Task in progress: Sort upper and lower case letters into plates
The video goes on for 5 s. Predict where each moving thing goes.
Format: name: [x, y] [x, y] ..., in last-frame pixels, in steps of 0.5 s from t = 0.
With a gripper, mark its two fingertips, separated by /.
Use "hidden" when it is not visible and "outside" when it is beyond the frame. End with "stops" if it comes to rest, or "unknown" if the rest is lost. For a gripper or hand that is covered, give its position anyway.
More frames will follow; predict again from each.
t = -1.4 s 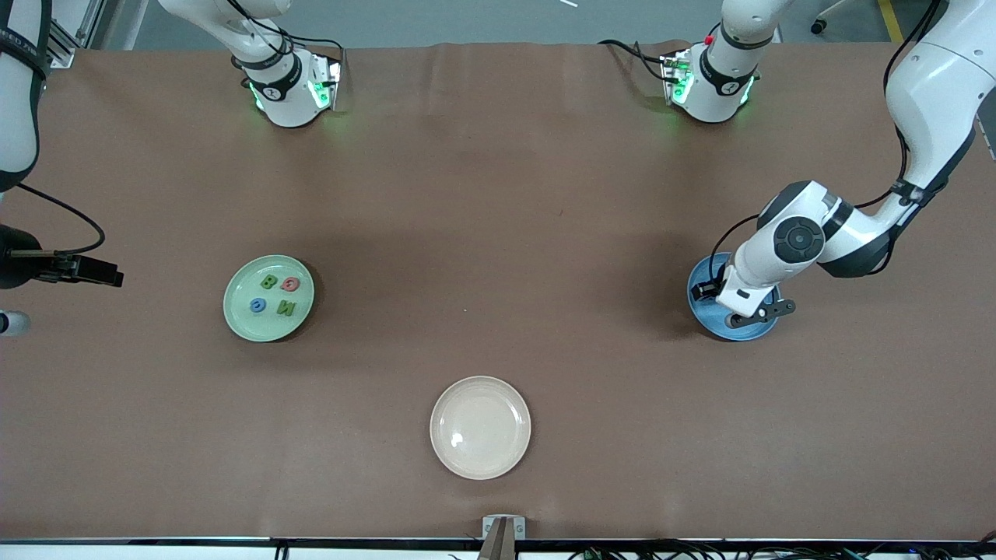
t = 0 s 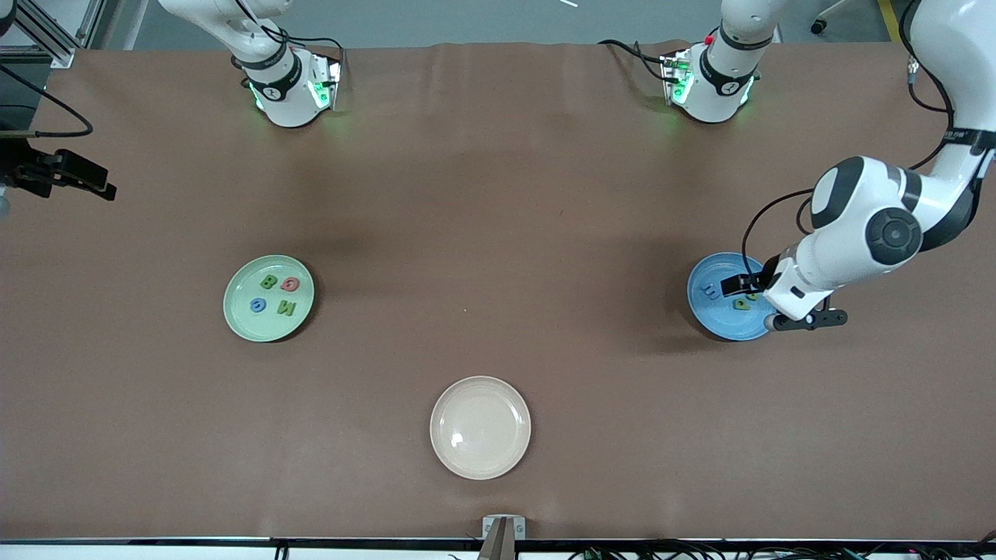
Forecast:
robot's left gripper: [726, 292]/[769, 288] [731, 280]/[773, 278] [764, 273]/[808, 269] [864, 246]/[916, 238] [914, 225]/[975, 214] [940, 217]/outside [953, 209]/outside [914, 204]/[974, 198] [921, 196]/[980, 190] [901, 190]/[963, 188] [892, 190]/[957, 190]
robot's right gripper: [53, 192]/[113, 194] [44, 182]/[105, 184] [31, 182]/[94, 185] [42, 185]/[103, 187] [51, 186]/[113, 186] [47, 185]/[108, 186] [34, 185]/[96, 184] stops

